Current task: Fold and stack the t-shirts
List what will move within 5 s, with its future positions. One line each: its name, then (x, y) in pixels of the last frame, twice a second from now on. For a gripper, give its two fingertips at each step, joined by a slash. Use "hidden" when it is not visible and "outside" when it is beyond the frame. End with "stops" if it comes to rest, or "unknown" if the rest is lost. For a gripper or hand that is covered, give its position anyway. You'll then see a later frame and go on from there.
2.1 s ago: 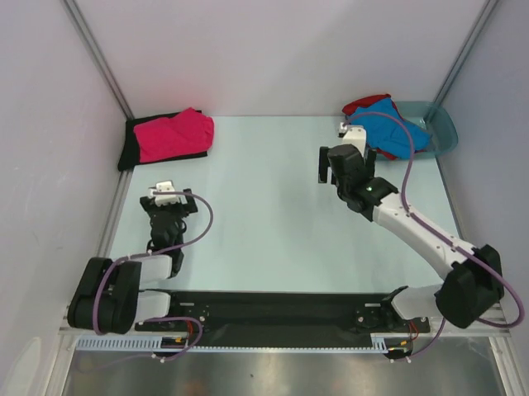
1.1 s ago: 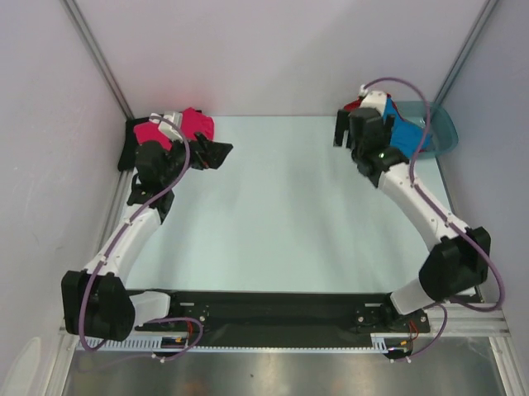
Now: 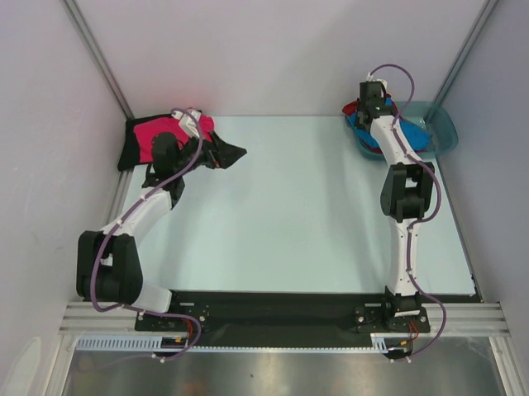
blue t-shirt: (388, 129) (388, 129) (388, 129) (379, 130) (348, 147) (306, 188) (295, 198) (294, 199) (294, 199) (292, 207) (289, 218)
robot's left gripper: (230, 148)/(245, 150) (231, 150)/(246, 152) (232, 152)/(247, 153) (233, 153)/(249, 154) (231, 152)/(248, 155) (214, 158)/(234, 159) (213, 162)/(234, 162) (268, 215)/(287, 218) (267, 222)/(288, 221) (273, 227)/(294, 224) (243, 197)/(265, 191)
robot's right gripper: (365, 126)/(365, 126) (351, 125)/(372, 128) (363, 125)/(363, 125) (365, 121)/(365, 121) (327, 123)/(327, 123) (278, 196)/(278, 196) (276, 200)/(296, 192) (325, 175)/(345, 174) (318, 175)/(338, 176) (326, 188)/(326, 188) (309, 241)/(309, 241)

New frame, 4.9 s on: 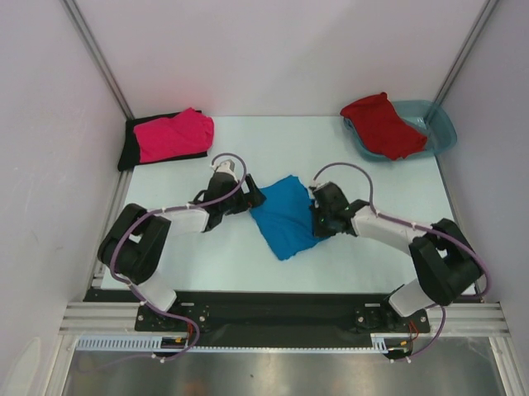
blue t-shirt: (289, 216) (288, 228) (287, 233) (287, 233) (287, 233) (287, 233) (277, 235) (266, 237) (259, 238) stops
robot's left gripper: (244, 204)/(265, 197) (248, 171)/(272, 169) (275, 213)/(298, 219) (297, 221)/(320, 230) (307, 225)/(307, 225) (305, 223)/(308, 224) (303, 218)/(303, 218) (225, 209)/(225, 209) (176, 219)/(204, 207) (214, 215)/(240, 210) (223, 216)/(248, 211)
robot's right gripper: (315, 234)/(315, 234) (291, 244)/(312, 237) (320, 212)/(341, 211) (331, 200)/(353, 200) (335, 200)/(358, 200) (333, 204)/(355, 204) (330, 207)/(352, 207) (326, 209)/(347, 209) (309, 204)/(327, 204) (285, 198)/(300, 198) (284, 202)/(297, 203)

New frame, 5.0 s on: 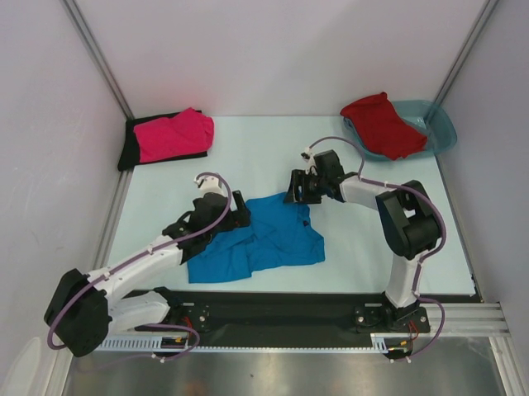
blue t-shirt: (259, 238) (259, 238) (262, 238) (268, 237) (274, 237) (274, 237) (278, 233) (280, 223) (273, 212) (275, 238) (278, 268)
robot's left gripper: (222, 216)/(248, 211) (224, 217)/(250, 213) (229, 218)/(254, 214) (232, 223)/(258, 221) (221, 219)/(249, 220) (226, 225)/(227, 225) (223, 214)/(223, 214) (212, 198)/(212, 198) (213, 185)/(213, 185) (206, 206)/(206, 206) (183, 244)/(183, 244)
robot's right gripper: (284, 202)/(297, 202) (287, 203)/(297, 204) (293, 204)/(293, 204) (320, 186)/(320, 186) (323, 193)/(323, 193) (324, 194)/(324, 194) (332, 185)/(332, 185) (349, 181)/(349, 181) (372, 181)/(372, 181) (398, 195)/(398, 195) (432, 220)/(432, 220)

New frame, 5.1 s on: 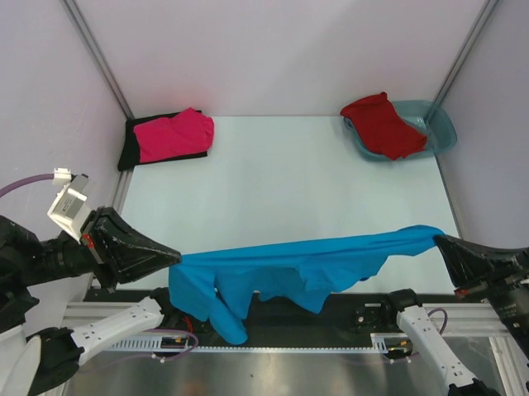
blue t-shirt: (279, 276) (290, 273) (301, 253) (301, 235) (291, 217) (291, 216) (290, 216) (290, 215) (290, 215) (288, 214) (283, 212)
robot's left gripper: (181, 253)/(181, 253) (218, 243)/(218, 243) (252, 197)/(252, 197) (265, 171)/(265, 171) (243, 153)/(243, 153) (222, 159)/(245, 160) (218, 193)/(241, 191) (215, 208)/(239, 205) (211, 209)/(235, 206) (224, 207)/(224, 207) (210, 183)/(210, 183)
robot's right gripper: (440, 229)/(440, 229) (421, 215)/(421, 215) (393, 186)/(393, 186) (370, 165)/(370, 165) (347, 150)/(347, 150) (335, 142)/(346, 143) (322, 141)/(334, 140) (326, 160)/(339, 160) stops

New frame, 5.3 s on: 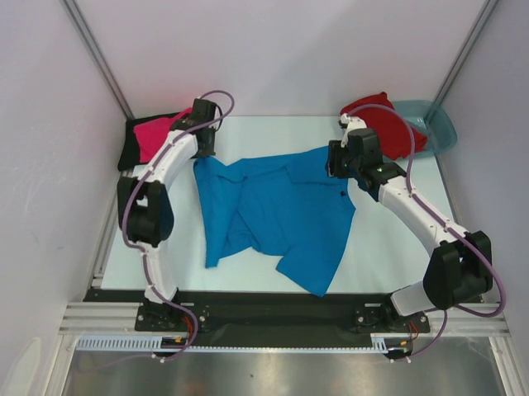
blue t-shirt: (281, 210) (263, 210) (261, 210) (261, 210) (261, 210) (264, 219) (273, 230) stops
robot's left gripper: (202, 155)/(202, 155) (171, 158)/(172, 158) (172, 170)/(197, 170) (226, 213)/(250, 212) (218, 232)/(244, 231) (221, 242)/(247, 244) (224, 249)/(250, 253) (235, 203)/(263, 206) (229, 195)/(255, 195) (230, 196)/(255, 197) (228, 205)/(253, 206)
robot's right gripper: (327, 167)/(339, 166) (327, 172)/(339, 171) (321, 193)/(332, 192) (312, 223)/(323, 221) (313, 222)/(323, 222) (332, 242)/(343, 245) (347, 270)/(360, 274) (333, 207)/(349, 212) (320, 189)/(334, 193) (322, 192)/(336, 195) (330, 207)/(344, 210)

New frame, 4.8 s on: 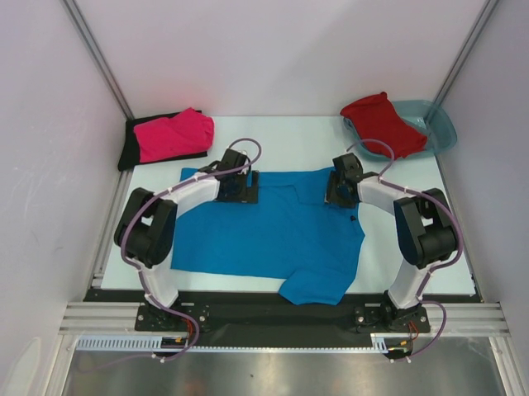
robot's left gripper: (229, 200)/(254, 201) (224, 203)/(250, 204) (223, 222)/(249, 222) (219, 244)/(245, 242) (214, 247)/(240, 242) (212, 233)/(239, 230) (242, 192)/(267, 192) (245, 190)/(269, 190) (246, 188)/(270, 188) (249, 196)/(273, 196) (246, 192)/(271, 193)
robot's right gripper: (328, 202)/(341, 205) (329, 208)/(344, 209) (323, 221)/(338, 223) (321, 247)/(336, 249) (322, 249)/(337, 250) (322, 225)/(338, 226) (317, 192)/(332, 194) (320, 190)/(334, 191) (317, 185)/(331, 186) (317, 182)/(331, 183) (320, 177)/(334, 178)

